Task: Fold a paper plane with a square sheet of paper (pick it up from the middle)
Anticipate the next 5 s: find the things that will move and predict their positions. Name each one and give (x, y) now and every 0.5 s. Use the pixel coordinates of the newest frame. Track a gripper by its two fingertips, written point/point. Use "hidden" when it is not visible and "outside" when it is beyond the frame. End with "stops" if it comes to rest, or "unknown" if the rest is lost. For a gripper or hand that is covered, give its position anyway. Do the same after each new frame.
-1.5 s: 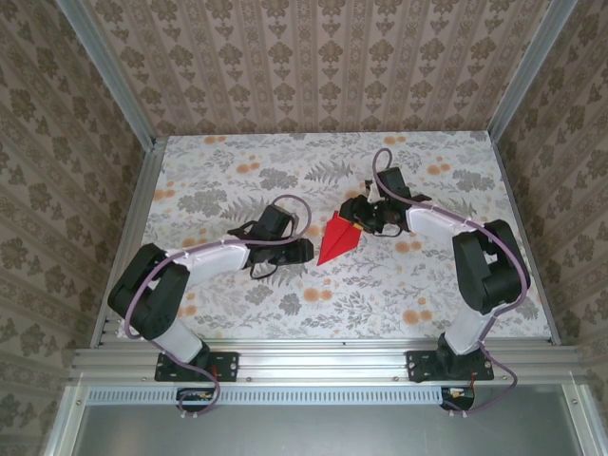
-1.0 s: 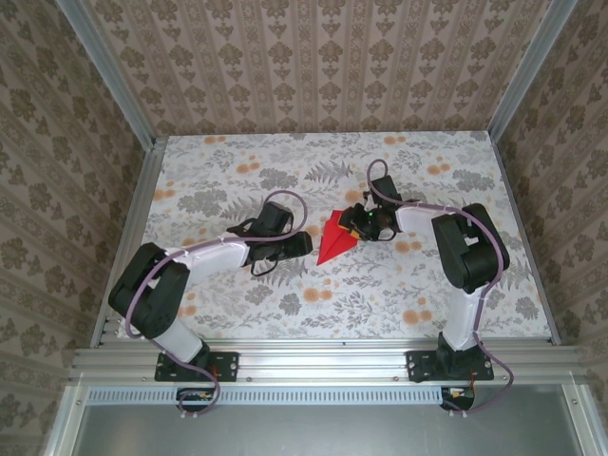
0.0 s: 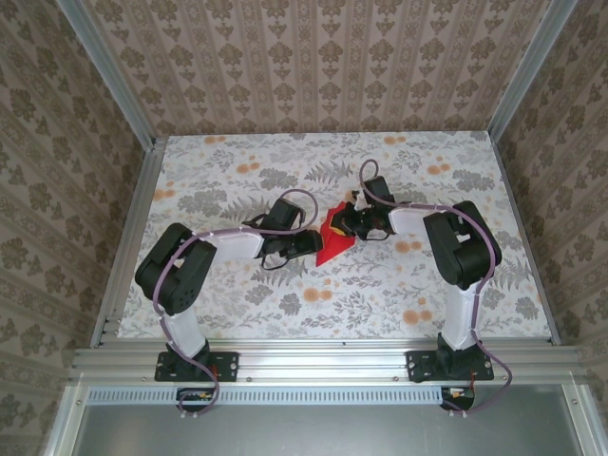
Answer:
red folded paper: (335, 235) (333, 238) (331, 241) (330, 244) (328, 247) (326, 249) (328, 248) (323, 241) (319, 237) stops
robot's left gripper: (306, 250)/(319, 246) (272, 233)/(297, 225) (217, 235)/(244, 218) (196, 242)/(220, 220) (203, 244)/(226, 222) (218, 247)/(243, 228) (224, 249)/(249, 231) (240, 251)/(266, 234) (282, 260)/(298, 251) (300, 252)/(309, 248) (310, 251)/(313, 250)
robot's right gripper: (330, 226)/(331, 227) (344, 219)/(344, 219) (343, 229)/(344, 229) (329, 247)/(333, 244) (298, 254)/(312, 248) (337, 262)/(351, 256) (341, 263)/(351, 259) (336, 256)/(342, 258) (321, 259)/(324, 261) stops

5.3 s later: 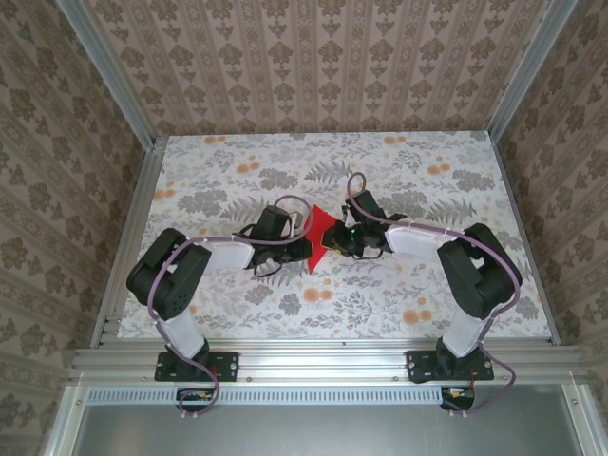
red folded paper: (319, 236) (319, 238) (318, 238) (320, 238) (323, 238) (325, 240) (327, 242) (329, 244) stops
robot's left gripper: (310, 251)/(311, 251) (309, 254)/(310, 254) (307, 256)/(313, 256) (306, 262)/(310, 263) (308, 264)/(309, 264) (309, 263)/(309, 264) (307, 261)/(308, 261) (307, 261)/(308, 261) (302, 261)/(308, 265) stops
robot's right gripper: (323, 245)/(328, 248) (320, 248)/(322, 249) (321, 252)/(322, 253) (321, 252)/(322, 253) (321, 249)/(325, 252) (325, 223)/(335, 236) (318, 225)/(329, 240) (317, 239)/(325, 247) (323, 244)/(329, 250) stops

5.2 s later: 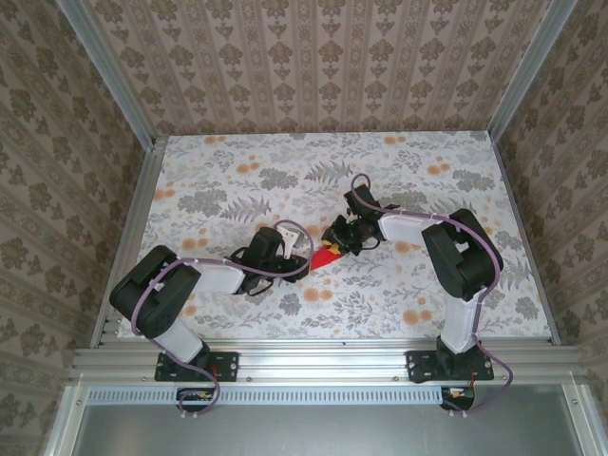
robot's left gripper: (302, 263)/(308, 265) (306, 265)/(307, 265) (304, 263)/(304, 263) (294, 258)/(309, 264) (295, 256)/(305, 256) (301, 260)/(308, 259) (307, 262)/(313, 262) (312, 264)/(316, 264) (313, 266)/(317, 266) stops

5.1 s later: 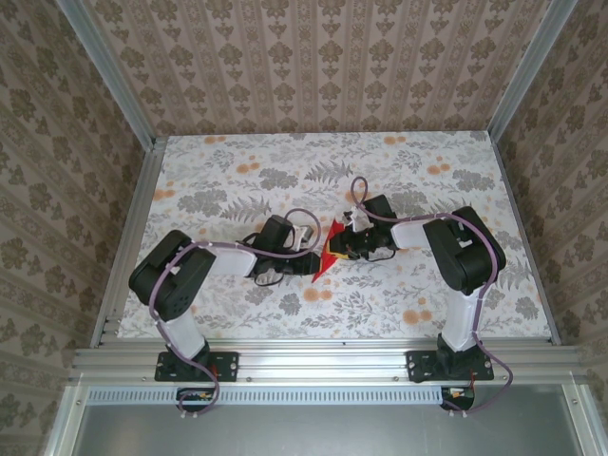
robot's left gripper: (316, 266)/(320, 266) (309, 266)/(320, 269) (313, 268)/(322, 272) (314, 270)/(317, 271) (310, 268)/(321, 272) (306, 256)/(316, 256) (314, 265)/(319, 264) stops
robot's right gripper: (328, 251)/(332, 253) (328, 251)/(332, 253) (328, 251)/(332, 253) (328, 251)/(332, 253) (329, 251)/(332, 253) (329, 252)/(332, 253) (329, 251)/(332, 253) (328, 251)/(332, 253) (330, 252)/(332, 254) (330, 253)/(332, 254) (343, 241)/(348, 243)

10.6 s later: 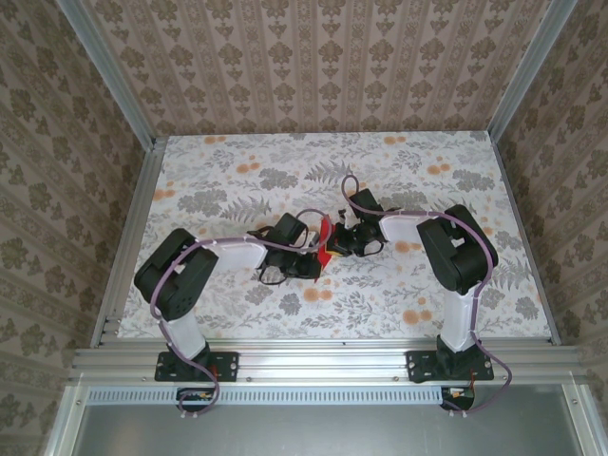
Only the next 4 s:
robot's left gripper: (317, 275)/(319, 276) (314, 285)/(316, 285) (308, 276)/(310, 276) (317, 266)/(319, 265) (319, 263)/(320, 263) (319, 265)/(319, 264) (319, 265)/(320, 265) (319, 265)/(320, 265) (313, 271)/(315, 271)

